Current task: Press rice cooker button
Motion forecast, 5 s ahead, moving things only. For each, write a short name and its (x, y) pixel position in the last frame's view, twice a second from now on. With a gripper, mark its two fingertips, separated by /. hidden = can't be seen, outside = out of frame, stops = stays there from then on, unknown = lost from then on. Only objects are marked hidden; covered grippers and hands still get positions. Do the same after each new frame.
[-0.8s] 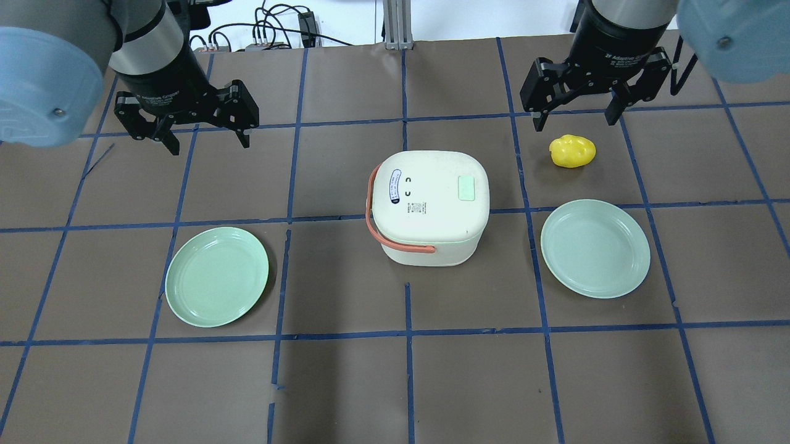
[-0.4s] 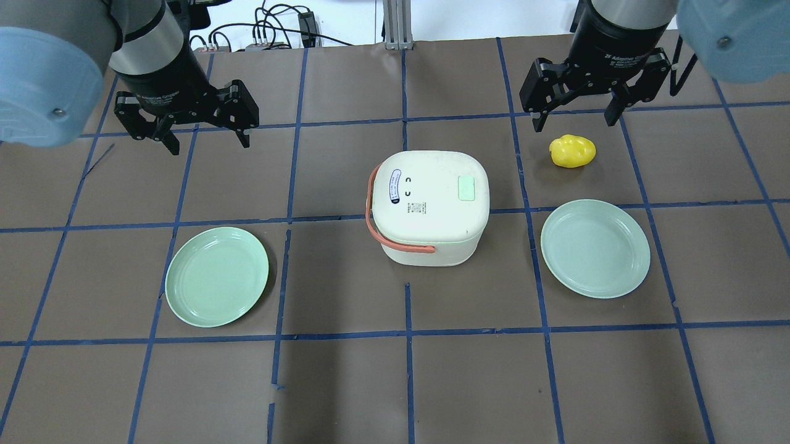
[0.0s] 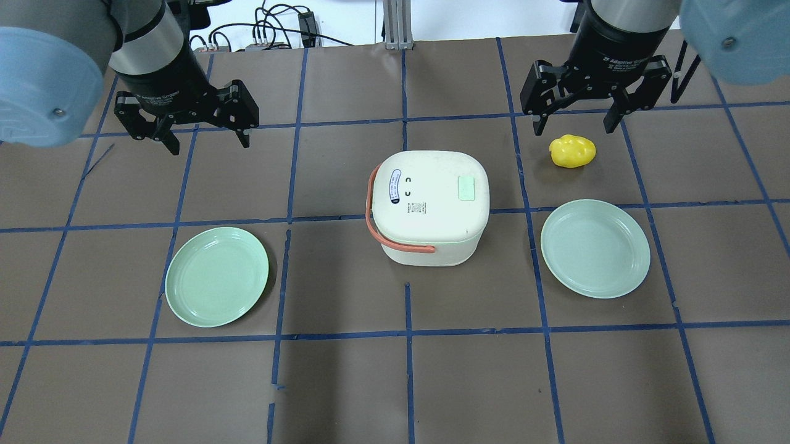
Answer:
robot's right gripper: (538, 130)/(606, 127) (544, 133)/(580, 135) (537, 130)/(541, 130) (495, 152)/(497, 152) (479, 152)/(480, 152) (468, 167)/(469, 167) (467, 175)/(467, 175) (467, 178)/(467, 178) stops

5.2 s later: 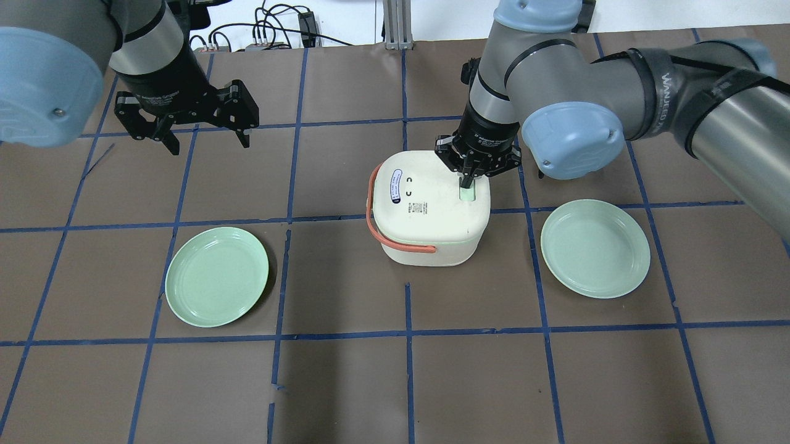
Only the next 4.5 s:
white rice cooker lid: (432, 197) (431, 194) (428, 190) (399, 174) (375, 162) stops
robot's right gripper: (466, 182)/(466, 182) (466, 180)/(466, 180) (472, 171)/(473, 171) (508, 145)/(515, 145) (544, 120)/(589, 118) (559, 114)/(631, 110) (554, 114)/(625, 111) stops

